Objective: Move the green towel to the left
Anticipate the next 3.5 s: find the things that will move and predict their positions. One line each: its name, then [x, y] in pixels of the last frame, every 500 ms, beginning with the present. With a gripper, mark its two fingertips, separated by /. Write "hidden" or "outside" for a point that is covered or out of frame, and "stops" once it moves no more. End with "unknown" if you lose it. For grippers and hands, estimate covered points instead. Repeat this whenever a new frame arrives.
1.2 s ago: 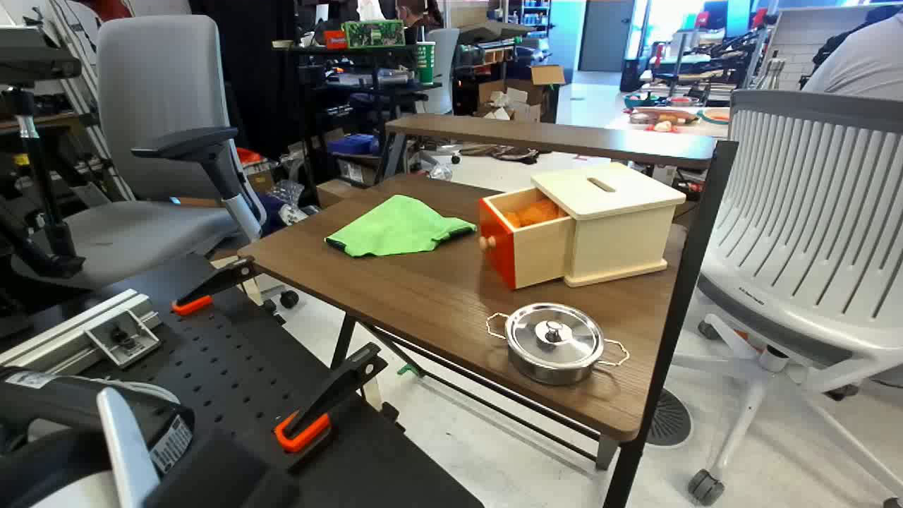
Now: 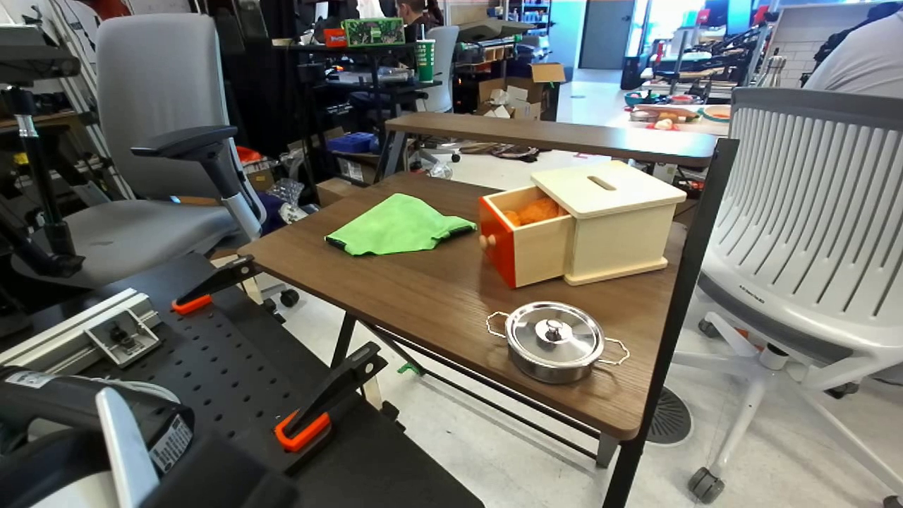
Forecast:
green towel: [399, 227] [399, 227] [399, 227] [399, 227] [399, 227] [399, 227] [394, 219] [385, 209]
gripper: [256, 40]/[236, 53] [332, 135]/[309, 122] [381, 182]/[361, 164] [397, 212]/[380, 195] [401, 228]/[386, 212] [408, 239]/[394, 224] [404, 235]/[389, 222] [394, 219]/[377, 208]

